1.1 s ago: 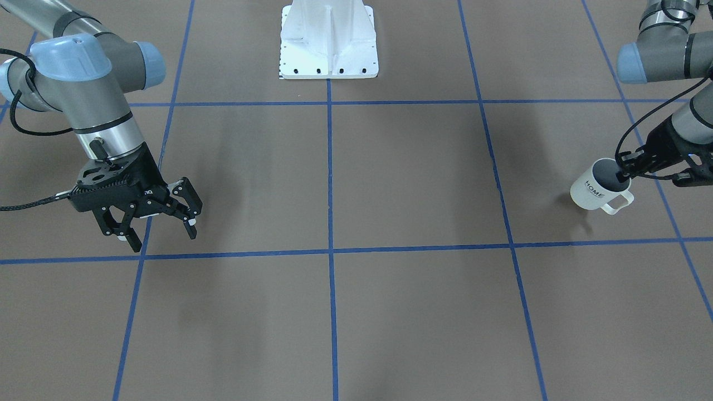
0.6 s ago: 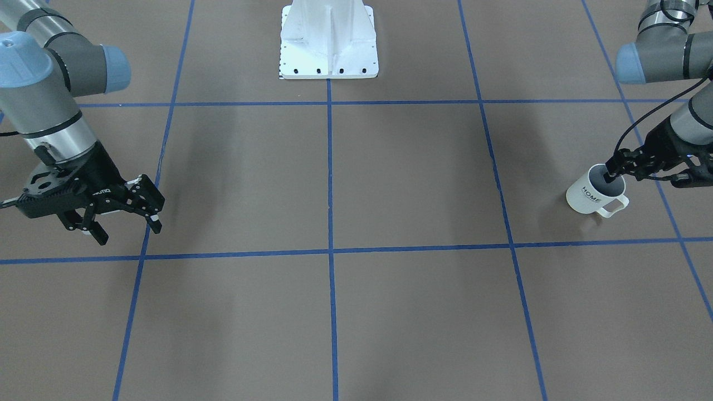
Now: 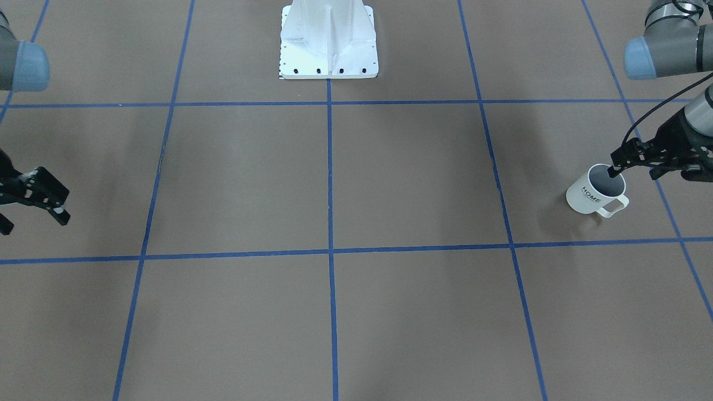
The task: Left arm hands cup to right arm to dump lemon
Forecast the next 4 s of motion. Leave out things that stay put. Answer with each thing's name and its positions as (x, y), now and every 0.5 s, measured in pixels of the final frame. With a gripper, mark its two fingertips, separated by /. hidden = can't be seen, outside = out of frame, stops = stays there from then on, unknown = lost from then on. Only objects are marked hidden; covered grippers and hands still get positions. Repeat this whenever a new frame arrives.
robot's left gripper: (649, 177)/(609, 175) (705, 181)/(662, 176) outside/(701, 170) outside outside stops
robot's right gripper: (69, 222)/(16, 231) outside outside outside outside stops

